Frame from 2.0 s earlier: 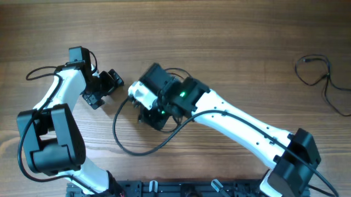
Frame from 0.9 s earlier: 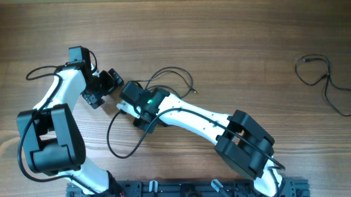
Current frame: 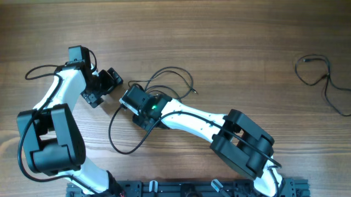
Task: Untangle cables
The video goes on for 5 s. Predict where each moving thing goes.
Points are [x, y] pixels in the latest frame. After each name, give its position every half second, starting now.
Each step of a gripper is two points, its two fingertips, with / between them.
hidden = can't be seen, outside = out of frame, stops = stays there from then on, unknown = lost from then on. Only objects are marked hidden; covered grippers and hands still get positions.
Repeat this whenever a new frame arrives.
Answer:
thick black cable: [166, 99] [166, 99] [160, 99] [158, 90] [160, 74] [177, 43] [208, 35] [237, 53] [267, 70] [278, 68] [280, 67]
thin black cable: [163, 93] [163, 93] [155, 92] [154, 90] [158, 87] [169, 82] stops
robot's right gripper: [140, 119]/[144, 113] [143, 121]/[147, 115] [135, 103]/[135, 103] [137, 93]/[137, 92] [152, 25]/[152, 25] outside outside [312, 53]/[313, 56] [282, 56]/[295, 69] [176, 65]/[192, 66] [181, 81]/[191, 75]

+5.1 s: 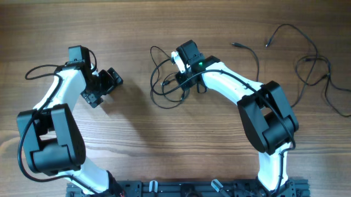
thin black cable: [171, 82] [173, 51] [178, 77] [180, 70] [184, 62] [188, 32] [220, 36] [240, 55] [240, 57] stops
robot's right gripper: [183, 79]/[185, 78] [179, 30]/[179, 30] [172, 50]/[174, 48] [159, 73]/[183, 71] [169, 71]/[176, 73] [170, 30]/[170, 30] [256, 27]/[257, 27] [228, 54]/[246, 52] [225, 58]/[250, 55] [223, 58]/[249, 54] [268, 35]/[313, 30]

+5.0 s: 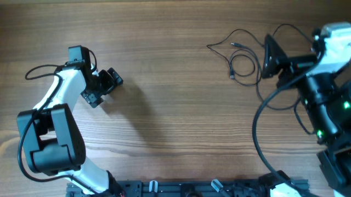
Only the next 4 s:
robot's left gripper: [104, 99]/[122, 83] [104, 99]/[122, 83] [104, 99]/[122, 83] [104, 99]/[122, 83] [104, 99]/[122, 83] [100, 82]/[120, 66] [113, 73]/[137, 70] [116, 118]/[139, 116] [100, 102]/[130, 107]
robot's right gripper: [268, 35]/[313, 30] [303, 98]/outside [265, 98]/[302, 93] [253, 100]/[282, 99] stops

